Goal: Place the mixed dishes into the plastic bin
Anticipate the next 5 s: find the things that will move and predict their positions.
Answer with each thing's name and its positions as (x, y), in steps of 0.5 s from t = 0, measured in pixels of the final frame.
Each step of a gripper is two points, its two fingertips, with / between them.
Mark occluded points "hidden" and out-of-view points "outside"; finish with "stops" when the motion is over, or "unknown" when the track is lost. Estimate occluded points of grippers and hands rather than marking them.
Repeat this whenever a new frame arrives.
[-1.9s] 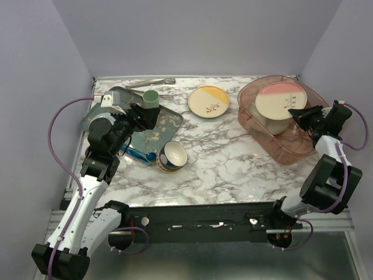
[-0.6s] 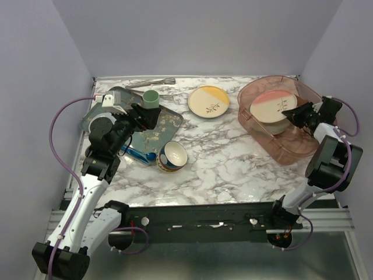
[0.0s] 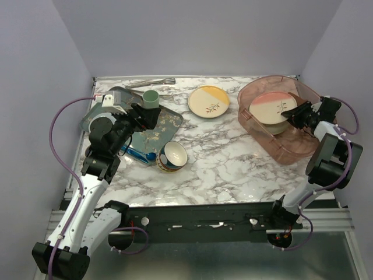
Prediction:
robot's left gripper: (143, 108)/(159, 108) (143, 108)/(159, 108) (143, 108)/(159, 108) (143, 108)/(159, 108) (143, 108)/(159, 108) (143, 108)/(160, 108) (158, 113)/(173, 111) (180, 118)/(196, 115) (184, 113)/(201, 107) (189, 111)/(206, 106) (188, 110)/(203, 105)
robot's right gripper: (283, 113)/(285, 118) (281, 115)/(284, 121) (279, 115)/(284, 122) (278, 115)/(285, 125) (279, 117)/(287, 126) (285, 110)/(295, 118) (279, 103)/(291, 101) (269, 116)/(276, 112) stops

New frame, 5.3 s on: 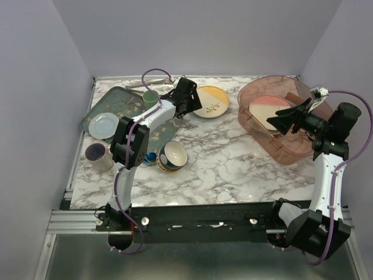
yellow and cream plate: (209, 101) (209, 101) (209, 102) (209, 102) (210, 102) (208, 108) (207, 110) (206, 109) (205, 109) (204, 109) (204, 106)
robot's left gripper: (186, 112)/(199, 107) (187, 110)/(196, 106) (190, 109)/(195, 107) (189, 110)/(194, 108) (191, 110)/(192, 109) (189, 111)/(189, 111) (187, 111)/(187, 111) (186, 109)/(186, 109) (186, 110)/(186, 110) (185, 108)/(185, 108) (182, 107)/(186, 102)
robot's right gripper: (268, 118)/(276, 112) (268, 118)/(276, 112) (268, 118)/(276, 112) (268, 118)/(276, 112) (268, 118)/(276, 112) (268, 119)/(275, 113) (245, 127)/(252, 117) (213, 142)/(217, 126) (205, 130)/(207, 116) (205, 120)/(206, 116) (206, 114)/(206, 111)

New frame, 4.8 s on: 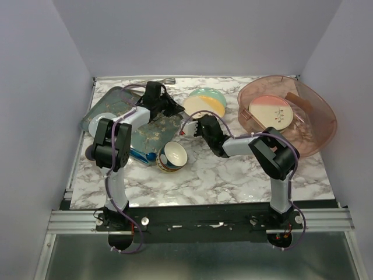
yellow and cream plate: (203, 108) (204, 101) (209, 101) (205, 105) (202, 109) (197, 111) (195, 116) (197, 117) (204, 121) (215, 118) (228, 113)
robot's left gripper: (184, 108)/(184, 108) (180, 100)/(189, 89) (183, 105)/(191, 94) (190, 108)/(196, 100) (191, 110)/(192, 109) (188, 109)/(188, 107) (186, 114)/(187, 114) (187, 114)/(188, 114) (193, 115)/(193, 115) (197, 117)/(197, 117) (174, 100)/(183, 100)
robot's right gripper: (205, 117)/(206, 114) (207, 110)/(207, 107) (212, 111)/(213, 109) (207, 117)/(208, 114) (208, 121)/(209, 119) (214, 135)/(225, 119) (217, 130)/(233, 111) (223, 119)/(232, 116) (220, 126)/(221, 124) (221, 126)/(221, 125) (239, 120)/(239, 120)

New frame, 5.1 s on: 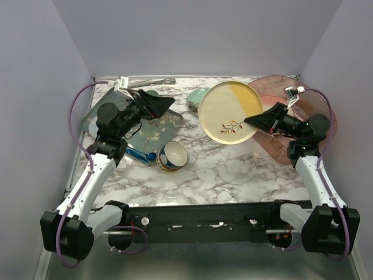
yellow and cream plate: (231, 112) (250, 107) (267, 104) (277, 101) (285, 100) (287, 102) (282, 106) (277, 107) (274, 107) (274, 108) (273, 109)
robot's left gripper: (164, 99)/(174, 98) (151, 112)/(166, 113) (147, 118)/(163, 120) stops
robot's right gripper: (246, 118)/(246, 118) (267, 113)/(268, 113) (281, 111)/(282, 111) (287, 109)/(288, 110) (295, 108)/(295, 109) (296, 109)/(297, 110) (289, 112)/(289, 114) (284, 112)/(285, 113) (282, 110)/(285, 114) (281, 109)/(287, 117) (278, 112)/(287, 120)

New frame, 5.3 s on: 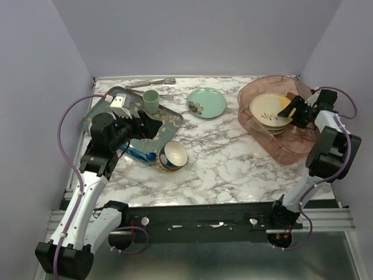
robot's left gripper: (144, 119)/(161, 121) (144, 119)/(161, 121) (144, 119)/(160, 121) (143, 119)/(160, 121) (139, 118)/(157, 120) (154, 119)/(169, 120) (176, 117)/(192, 114) (188, 110)/(203, 104) (192, 106)/(207, 98) (188, 114)/(199, 105) (188, 114)/(195, 107)
robot's right gripper: (278, 114)/(288, 122) (278, 115)/(289, 123) (278, 115)/(291, 122) (283, 102)/(298, 106) (275, 104)/(291, 101) (265, 120)/(277, 112) stops

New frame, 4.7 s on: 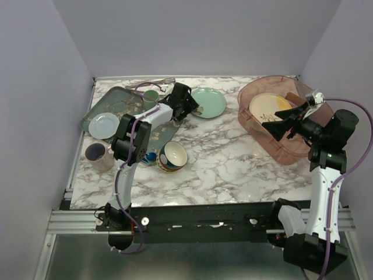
green flower plate: (207, 103) (207, 103) (204, 105) (202, 106) (205, 97) (205, 95) (213, 104) (226, 114) (233, 119) (238, 122) (241, 123)
green cup: (151, 101) (151, 102) (146, 103) (142, 104) stops
robot's left gripper: (186, 115)/(196, 106) (188, 113)/(194, 108) (191, 109)/(191, 109) (187, 109)/(187, 109) (189, 100)/(189, 100) (186, 98)/(186, 98) (192, 107)/(192, 107) (205, 116)/(205, 116) (211, 120)/(211, 120) (216, 122)/(216, 122) (198, 105)/(211, 107)
robot's right gripper: (263, 123)/(275, 113) (263, 122)/(275, 113) (263, 122)/(275, 113) (263, 122)/(275, 113) (263, 122)/(275, 113) (263, 122)/(274, 114) (260, 124)/(269, 116) (255, 123)/(262, 118) (252, 121)/(259, 118) (256, 120)/(256, 120) (258, 122)/(258, 122)

